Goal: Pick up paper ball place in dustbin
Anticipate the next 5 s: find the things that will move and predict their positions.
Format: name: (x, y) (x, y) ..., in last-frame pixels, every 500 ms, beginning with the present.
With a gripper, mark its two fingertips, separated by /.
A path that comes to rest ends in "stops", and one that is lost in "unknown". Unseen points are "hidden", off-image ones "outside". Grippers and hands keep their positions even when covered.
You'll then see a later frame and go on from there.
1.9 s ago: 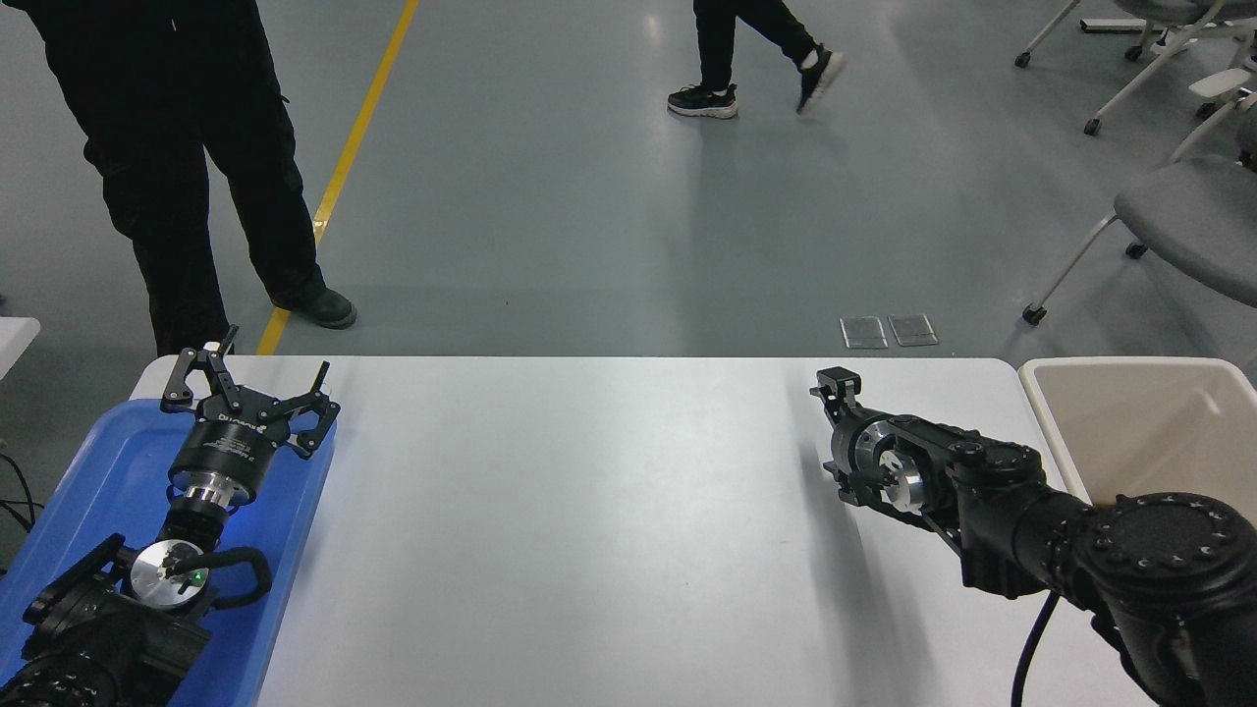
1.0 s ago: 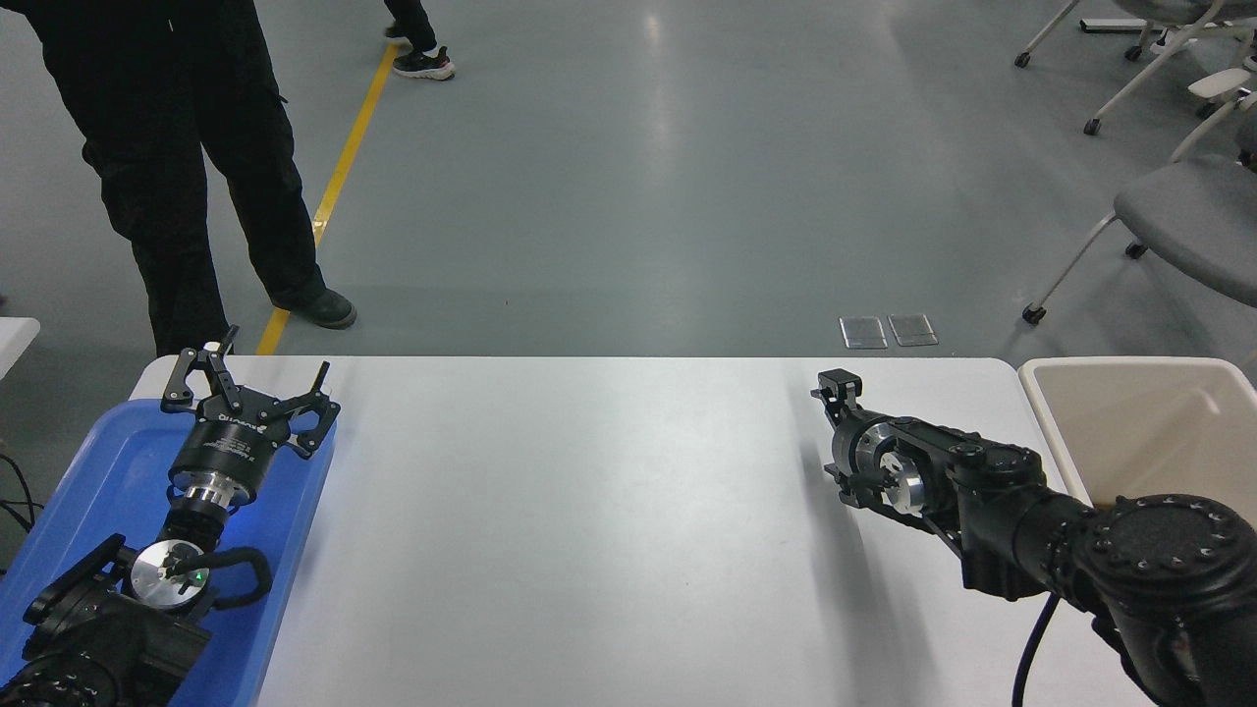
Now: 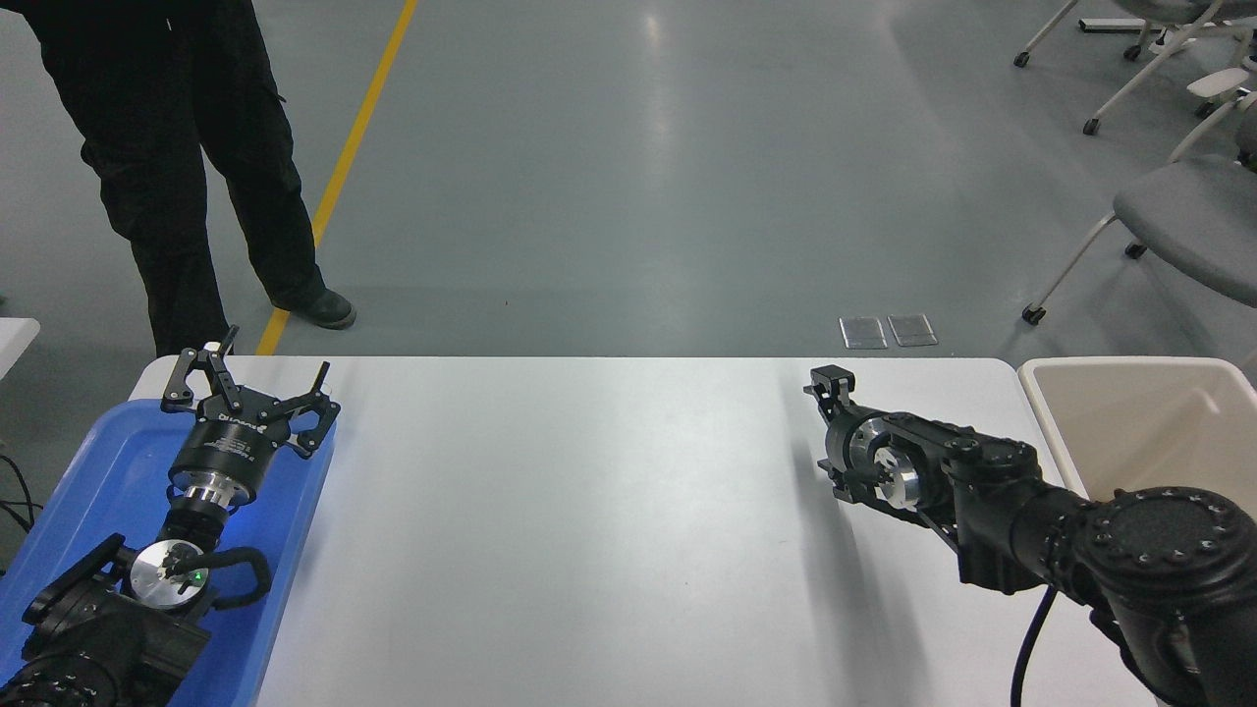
robot's right gripper: (813, 392)/(825, 460) (744, 392)/(794, 444) (830, 435)/(910, 453) (880, 410)/(981, 423) (911, 297)/(1028, 311) (915, 323)/(1029, 338) (920, 386)/(1010, 405) (901, 428)/(975, 460) (915, 457)/(983, 497) (900, 446)/(961, 493) (901, 448)/(959, 496)

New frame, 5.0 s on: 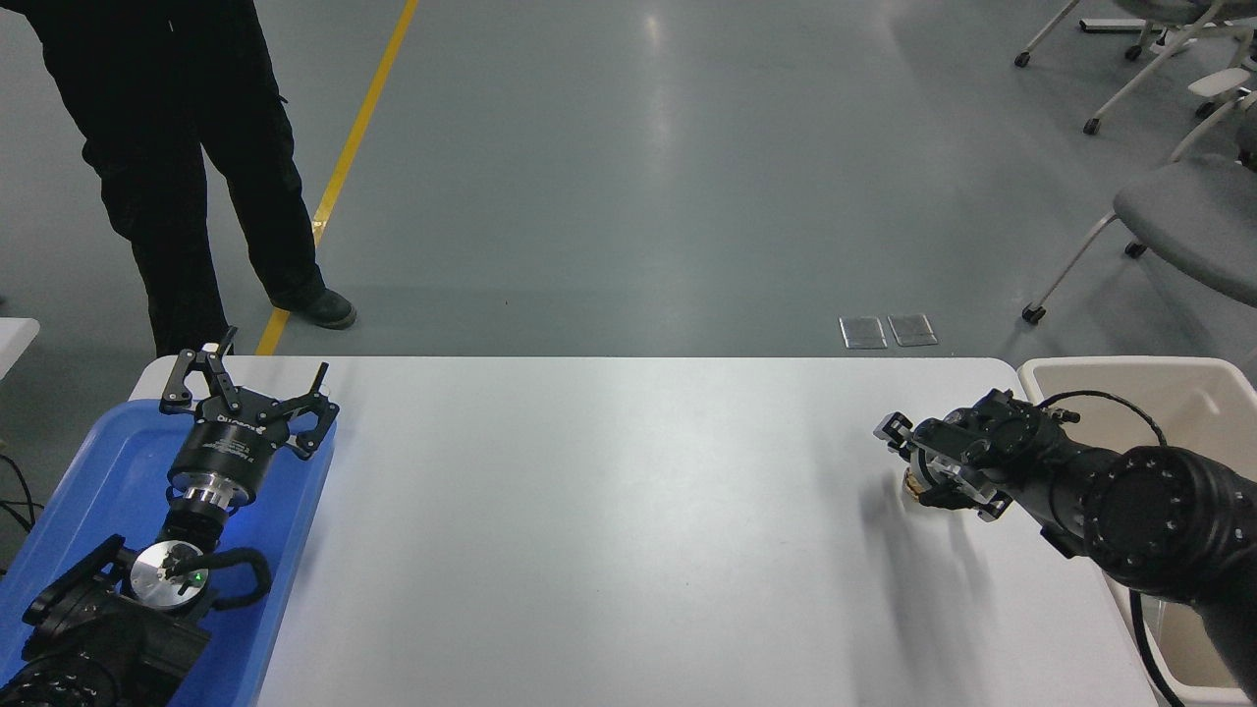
crumpled brown paper ball: (933, 477) (931, 478) (925, 482) (918, 480) (911, 441) (902, 375) (924, 328) (1063, 337) (1233, 387) hidden (1252, 465)
robot's right gripper: (901, 448)/(959, 496) (914, 455)/(950, 486) (916, 486)/(916, 486) (912, 489)/(912, 489) (915, 441)/(915, 441) (888, 367)/(888, 367) (890, 318)/(890, 318) (1083, 334)/(1083, 334) (1252, 430)/(1252, 430) outside outside

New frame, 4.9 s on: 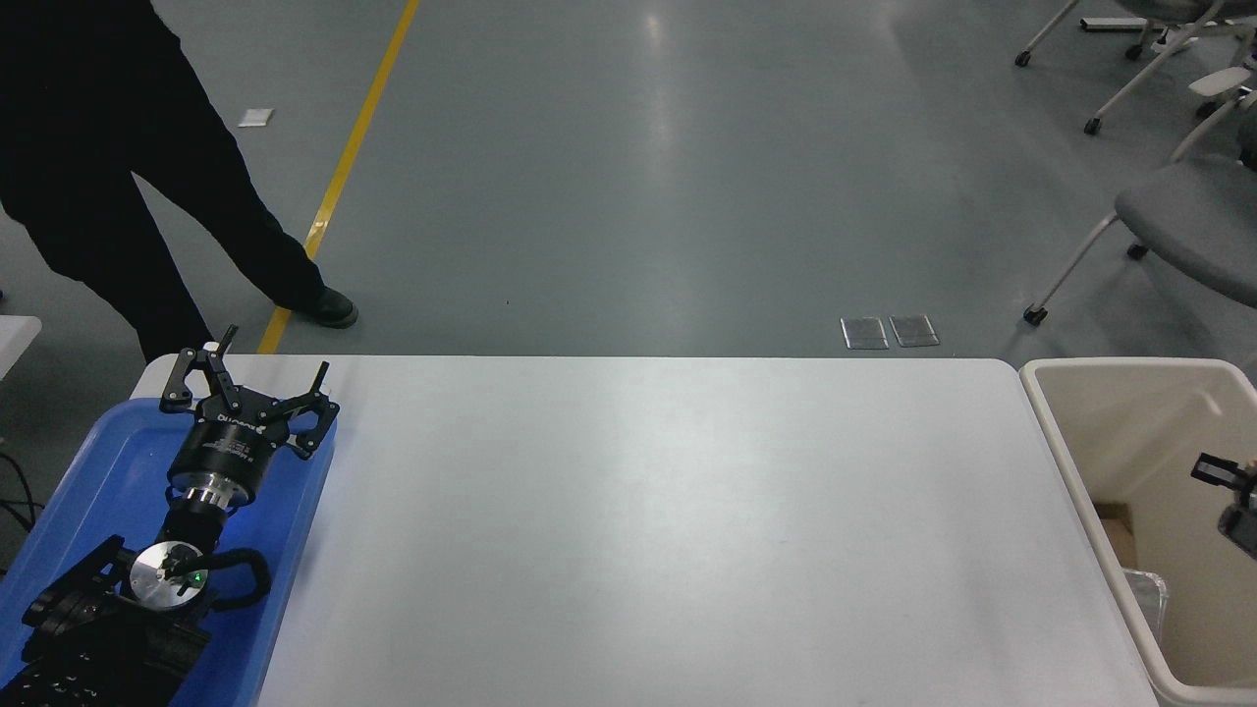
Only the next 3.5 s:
robot's right gripper: outside (1241, 465)/outside (1214, 450)/outside (1211, 452)/outside (1174, 422)/outside (1051, 436)/(1138, 478) (912, 405)/(1008, 429) (862, 309)/(967, 324)

